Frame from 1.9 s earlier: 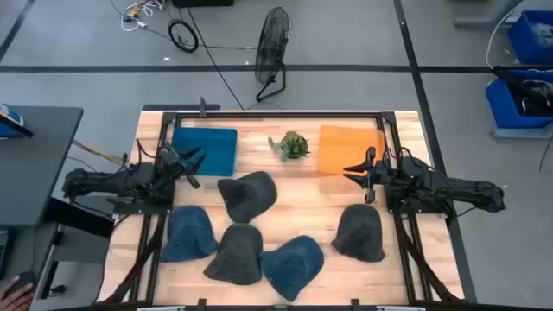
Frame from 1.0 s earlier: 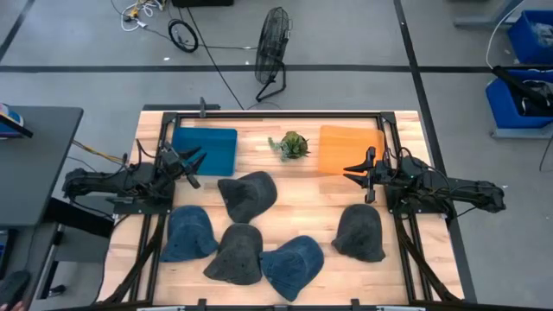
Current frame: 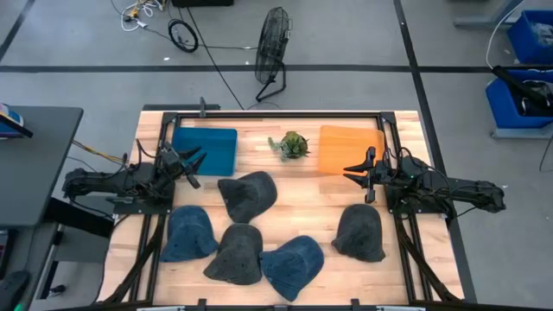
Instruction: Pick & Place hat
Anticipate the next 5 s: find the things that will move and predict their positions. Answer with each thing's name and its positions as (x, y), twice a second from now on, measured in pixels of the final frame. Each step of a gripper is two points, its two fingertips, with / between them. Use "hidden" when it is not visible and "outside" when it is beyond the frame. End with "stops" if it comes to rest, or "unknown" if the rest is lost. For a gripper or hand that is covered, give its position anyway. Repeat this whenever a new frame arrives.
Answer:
robot's left gripper: (202, 146)/(206, 152) (202, 146)/(206, 152) (202, 146)/(206, 152) (202, 146)/(206, 152) (202, 147)/(206, 152) (207, 151)/(210, 159) (226, 166)/(227, 175) (244, 178)/(242, 185) (248, 178)/(245, 186) (246, 187)/(245, 189) (251, 184)/(251, 184)

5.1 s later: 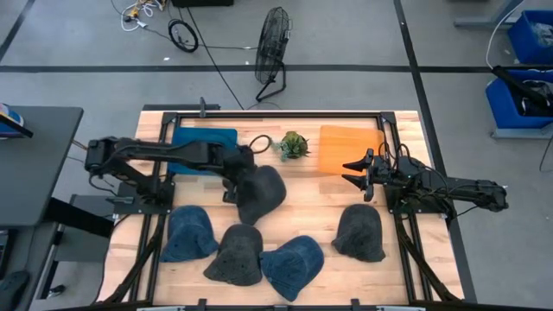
dark gray cap: (258, 193) (230, 161) (204, 143) (200, 148) (196, 152) (201, 155) stops
robot's left gripper: (251, 182)/(251, 182) (222, 147)/(222, 147) (200, 133)/(200, 133) (193, 138)/(193, 138) (193, 142)/(193, 142) (201, 143)/(200, 146) (202, 136)/(200, 145) (215, 122)/(215, 132) (224, 117)/(225, 128) stops
robot's right gripper: (342, 175)/(342, 166) (342, 175)/(342, 166) (341, 176)/(342, 167) (341, 176)/(342, 167) (341, 176)/(342, 167) (341, 176)/(342, 167) (341, 176)/(342, 167) (347, 174)/(347, 164) (338, 190)/(337, 181) (351, 225)/(352, 216) (355, 235)/(356, 225)

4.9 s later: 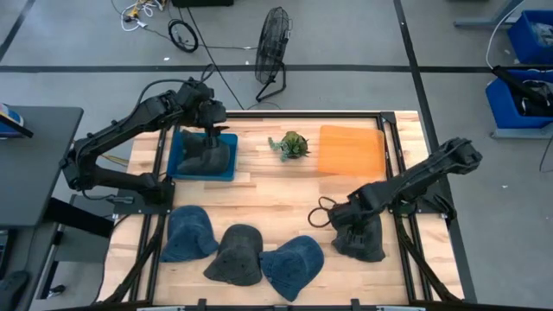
dark gray cap: (359, 234) (358, 233) (339, 225) (295, 202) (272, 187) (265, 178) (262, 179) (248, 173) (221, 159) (214, 154) (212, 152)
robot's left gripper: (228, 116)/(229, 126) (228, 116)/(229, 126) (231, 123)/(233, 132) (246, 154)/(245, 163) (258, 166)/(257, 178) (265, 166)/(265, 176) (253, 157)/(254, 167) (248, 160)/(249, 162) (222, 145)/(222, 147) (208, 136)/(207, 138) (213, 134)/(212, 136)
robot's right gripper: (355, 234)/(356, 224) (355, 233)/(357, 225) (345, 223)/(345, 223) (293, 187)/(293, 187) (275, 179)/(275, 179) (269, 169)/(269, 168) (267, 168)/(267, 168) (265, 170)/(266, 166) (272, 177)/(275, 166) (273, 179)/(276, 168) (278, 180)/(280, 169)

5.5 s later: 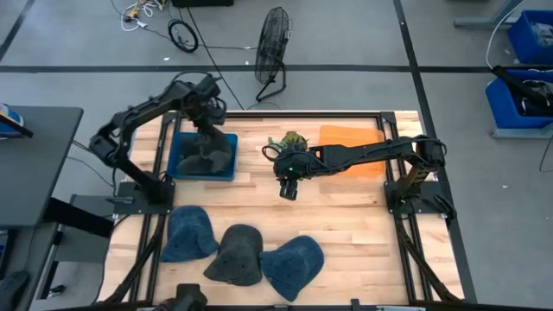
dark gray cap: (236, 257) (236, 257) (236, 257) (236, 257) (236, 257) (236, 257) (236, 257) (236, 257) (235, 258) (235, 241) (230, 202)
blue denim cap: (188, 235) (188, 235) (188, 235) (188, 235) (188, 235) (188, 235) (188, 235) (188, 235) (188, 235) (193, 225) (201, 219)
robot's left gripper: (213, 131)/(213, 136) (203, 126)/(203, 134) (195, 123)/(196, 131) (213, 148)/(213, 155) (220, 193)/(219, 199) (233, 227)/(231, 234) (229, 238)/(227, 248) (229, 245)/(227, 258) (229, 247)/(228, 253) (222, 225)/(222, 225) (222, 202)/(222, 202)
robot's right gripper: (278, 180)/(281, 169) (279, 180)/(281, 169) (279, 180)/(282, 169) (283, 182)/(286, 172) (293, 189)/(297, 178) (292, 188)/(296, 178) (291, 188)/(295, 178) (288, 188)/(292, 178) (284, 187)/(288, 177) stops

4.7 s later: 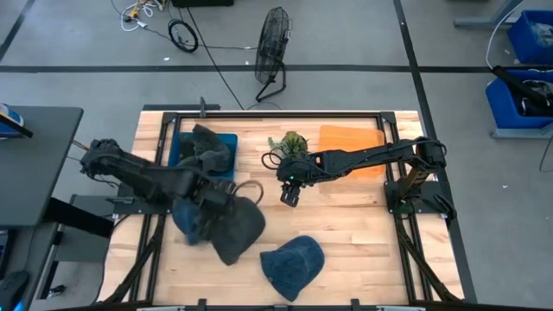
dark gray cap: (235, 229) (227, 185) (202, 154) (199, 155) (207, 153) stops
robot's left gripper: (225, 216)/(225, 216) (219, 176)/(219, 176) (199, 140)/(199, 140) (197, 143)/(197, 143) (208, 141)/(207, 142) (211, 136)/(209, 141) (211, 127)/(208, 133) (219, 137)/(219, 144) (219, 148)/(220, 155) (218, 158)/(219, 166) (221, 157)/(222, 164)
robot's right gripper: (282, 187)/(286, 177) (281, 187)/(285, 176) (281, 187)/(284, 176) (280, 187)/(283, 176) (279, 187)/(282, 176) (279, 187)/(282, 176) (279, 187)/(282, 176) (281, 201)/(283, 190) (285, 243)/(287, 231) (287, 265)/(288, 253) (292, 259)/(292, 257)

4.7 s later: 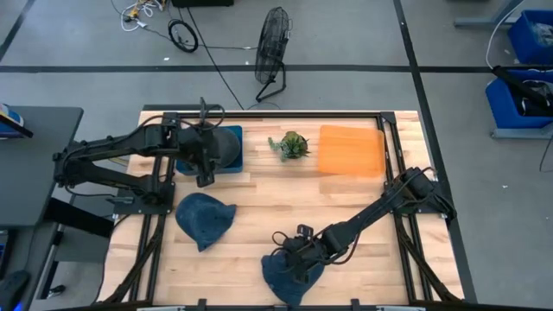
blue denim cap: (293, 274) (297, 266) (339, 192) (345, 168) (349, 148) (346, 141) (348, 144) (346, 150) stops
robot's left gripper: (220, 158)/(221, 165) (220, 155)/(221, 162) (220, 155)/(221, 162) (220, 155)/(221, 162) (220, 155)/(221, 162) (220, 155)/(222, 162) (220, 155)/(222, 162) (221, 155)/(222, 162) (222, 170)/(222, 177) (207, 204)/(208, 210) (197, 211)/(201, 216)
robot's right gripper: (289, 264)/(291, 252) (293, 251)/(294, 250) (344, 176)/(344, 176) (362, 140)/(362, 140) (355, 137)/(355, 137) (350, 121)/(350, 120) (352, 135)/(352, 135) (347, 144)/(350, 141) (332, 141)/(339, 134) (314, 157)/(319, 150) (314, 159)/(319, 152)

